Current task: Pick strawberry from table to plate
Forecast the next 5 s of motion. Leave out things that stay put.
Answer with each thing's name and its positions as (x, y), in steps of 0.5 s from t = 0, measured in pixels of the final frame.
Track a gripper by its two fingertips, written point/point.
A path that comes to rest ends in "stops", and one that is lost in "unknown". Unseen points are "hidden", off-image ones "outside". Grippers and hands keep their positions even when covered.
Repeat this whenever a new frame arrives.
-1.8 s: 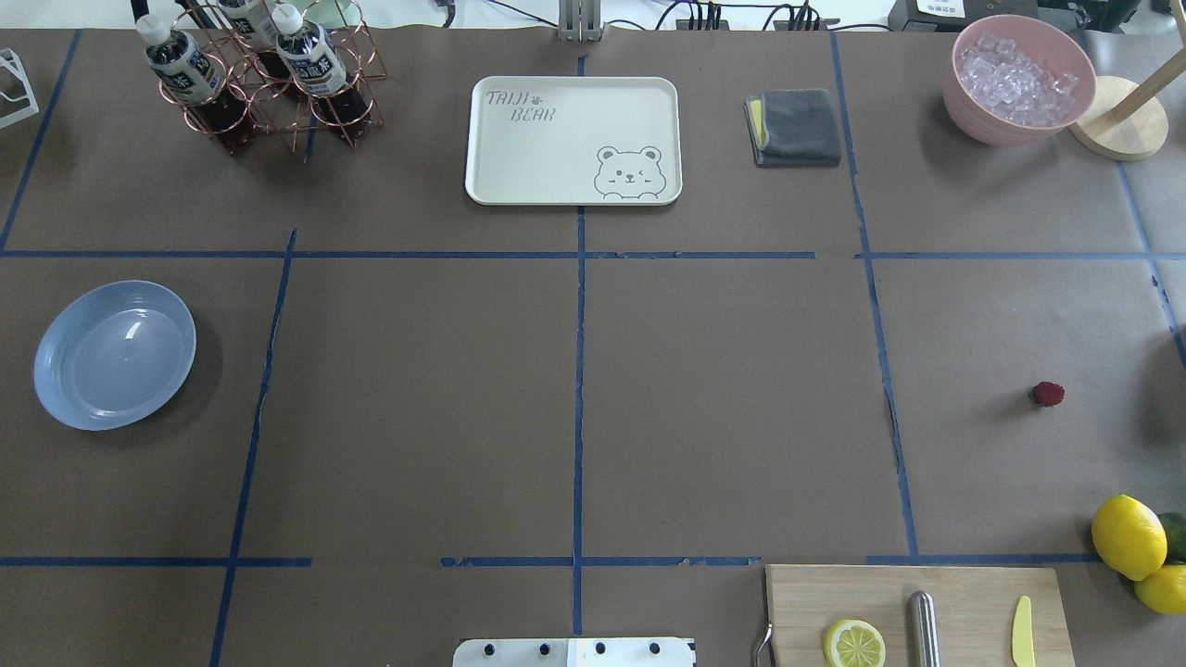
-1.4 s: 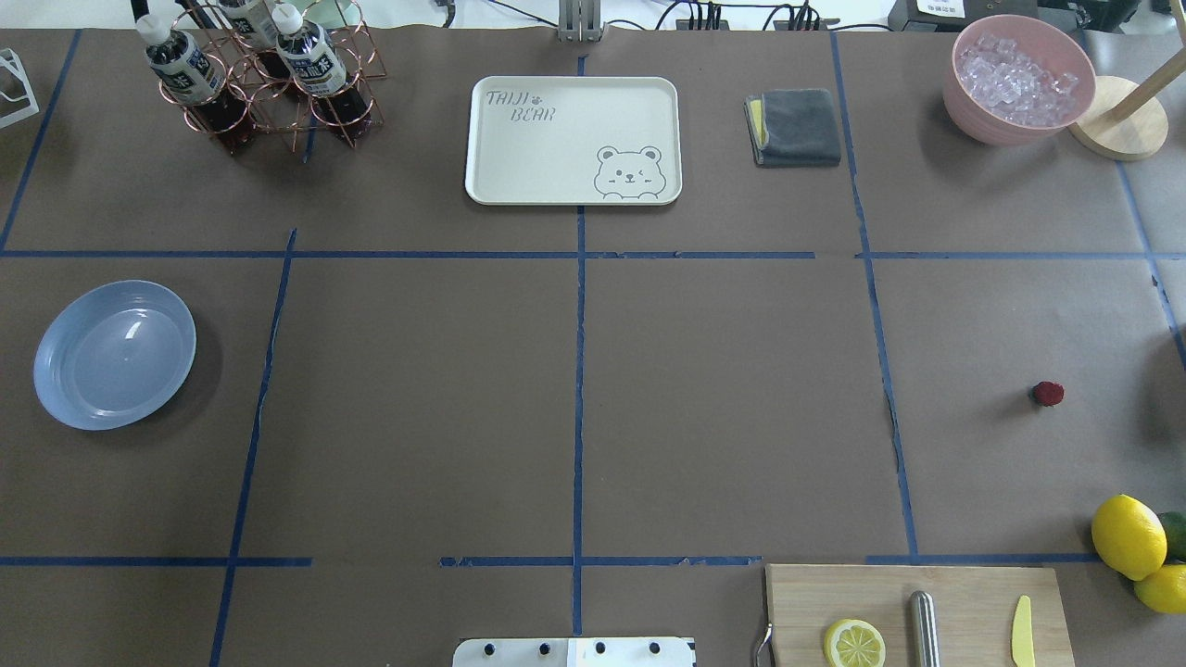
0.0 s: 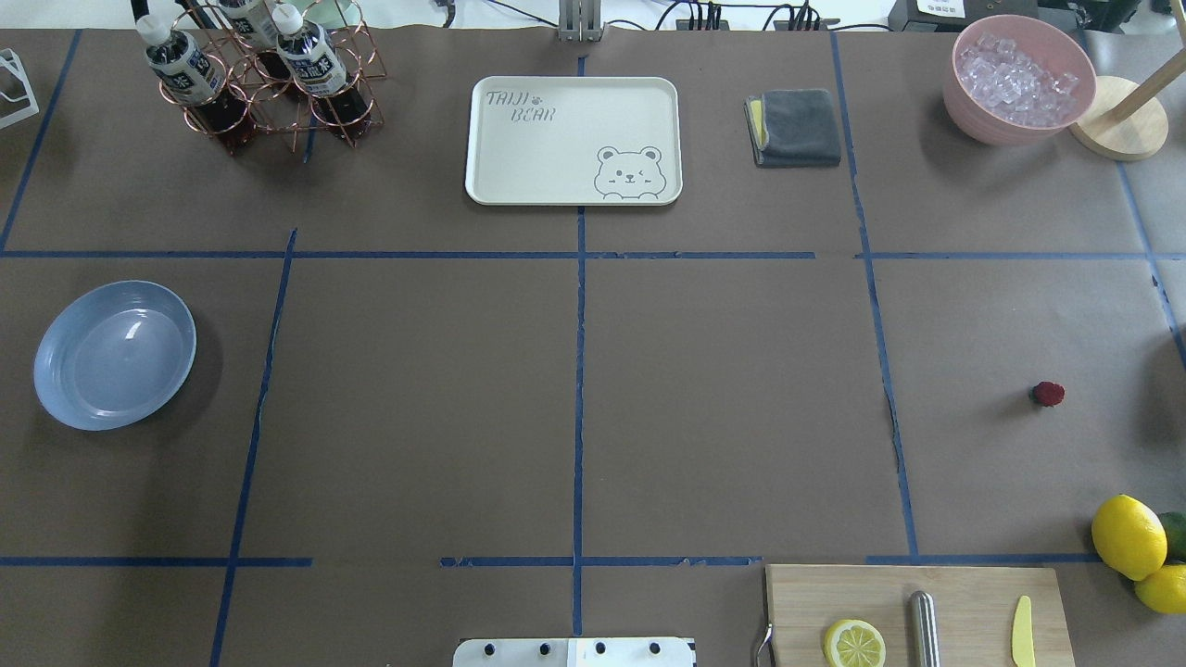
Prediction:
light blue plate: (115, 354) (115, 354) (115, 354) (115, 354) (142, 343) (186, 326) (362, 332) (549, 373) (576, 382) stops
robot's left gripper: outside outside/(15, 342) (7, 323)/(54, 339) (34, 335)/(73, 349) (57, 345)/(65, 348) (102, 331)/(105, 331) (281, 333)/(284, 332) (482, 384)/(485, 384) (502, 393)/(505, 392) (505, 393)/(509, 392) (484, 379)/(526, 369)
robot's right gripper: outside outside outside outside outside outside outside outside outside outside (1147, 323)/outside

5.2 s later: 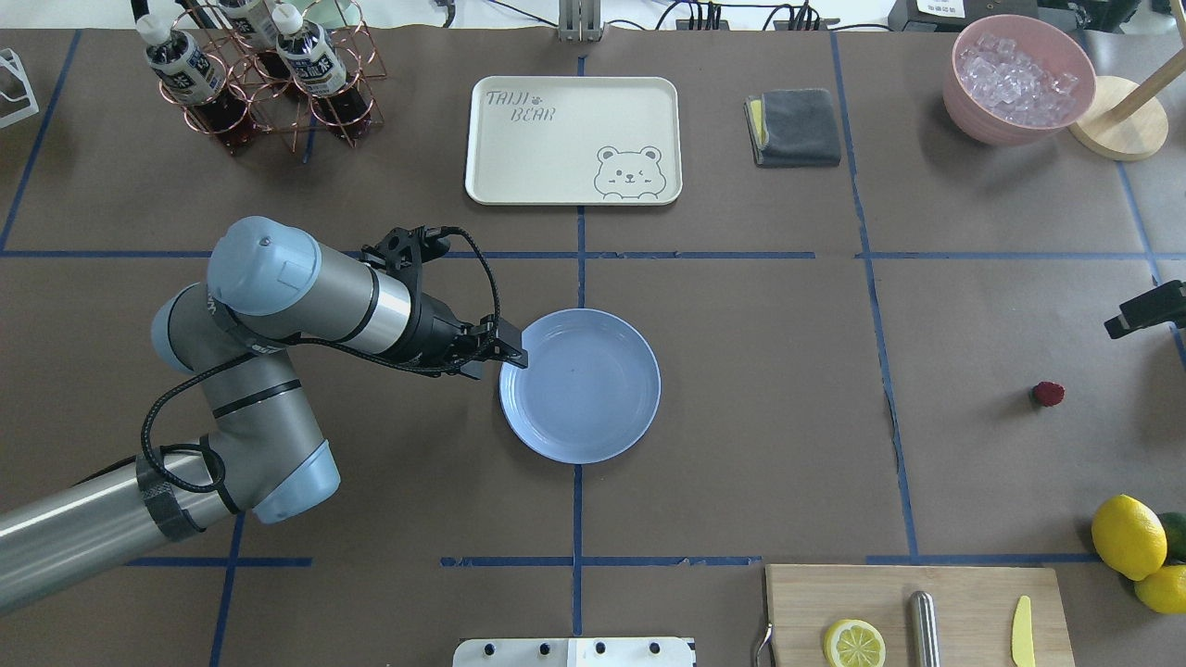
red strawberry: (1047, 395) (1047, 395) (1047, 395) (1047, 395) (1047, 395) (1047, 395) (1047, 395) (1044, 393) (1002, 385) (873, 369) (694, 394)
robot's left gripper: (481, 371)/(523, 361) (476, 360)/(519, 349) (471, 359)/(513, 349) (468, 360)/(510, 350) (467, 361)/(509, 350) (467, 360)/(509, 350) (467, 360)/(509, 350) (466, 360)/(508, 350) (467, 358)/(508, 348) (454, 352)/(495, 341) (405, 343)/(446, 331)
robot's right gripper: (1110, 332)/(1170, 322) (1036, 367)/(1100, 363) (1028, 379)/(1090, 378) (1014, 388)/(1070, 389) (1011, 386)/(1055, 387) (1015, 387)/(1061, 388) (1023, 392)/(1063, 393) (1029, 393)/(1051, 394) (1006, 384)/(1028, 385) (857, 365)/(879, 371) (671, 395)/(695, 402)

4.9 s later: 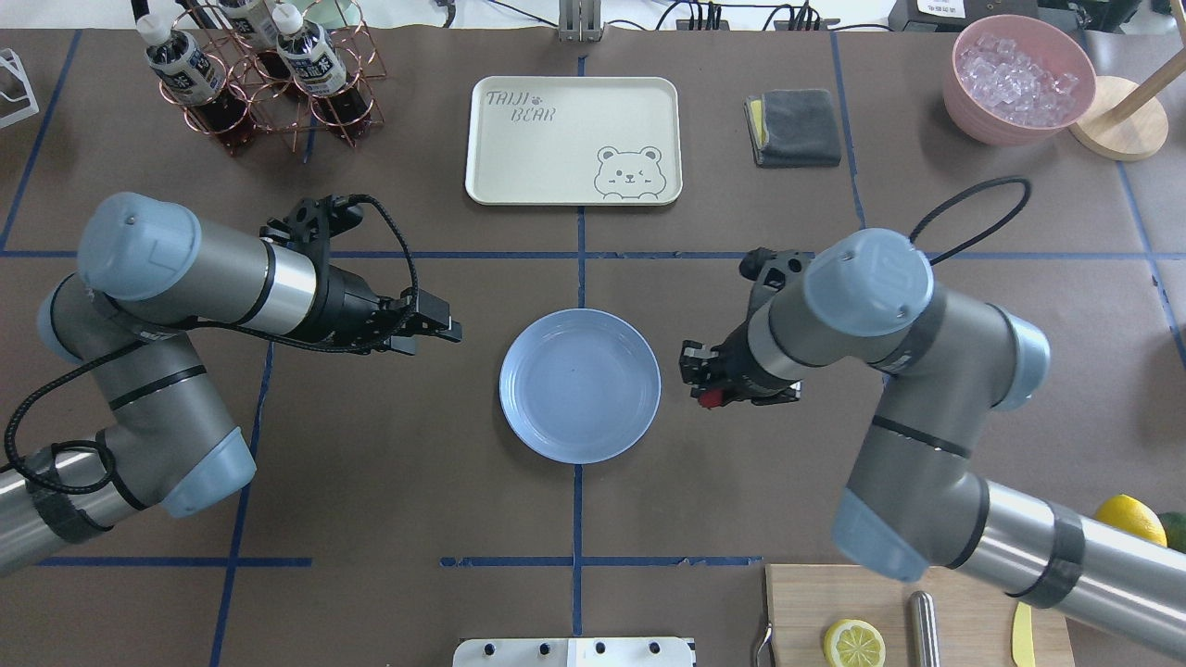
red strawberry: (710, 395) (610, 392) (577, 386) stops
robot's left gripper: (415, 345)/(456, 333) (367, 337)/(407, 324) (343, 342)/(384, 328) (342, 342)/(383, 328) (343, 343)/(384, 329) (343, 343)/(384, 330) (342, 343)/(384, 329) (341, 344)/(383, 329) (341, 344)/(382, 330) (332, 346)/(374, 334) (240, 334)/(281, 338)
robot's right gripper: (695, 390)/(718, 397) (589, 390)/(613, 398) (563, 383)/(586, 390) (567, 382)/(590, 390) (565, 381)/(587, 388) (564, 380)/(586, 387) (566, 380)/(589, 387) (573, 381)/(595, 389) (559, 373)/(606, 388) (574, 363)/(641, 385) (726, 359)/(798, 371)

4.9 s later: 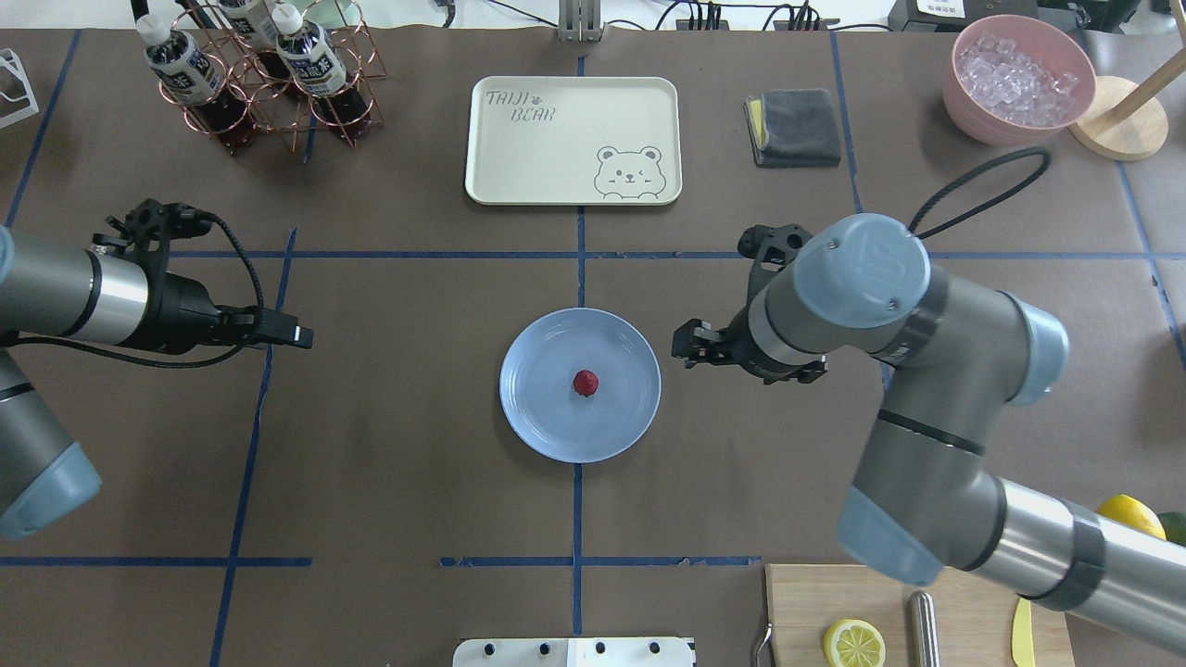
robot's left gripper: (263, 339)/(305, 339) (73, 290)/(114, 309) outside outside outside outside outside outside outside outside outside
robot's right gripper: (694, 361)/(765, 375) (918, 332)/(992, 330) (1133, 303)/outside outside outside outside outside outside outside stops

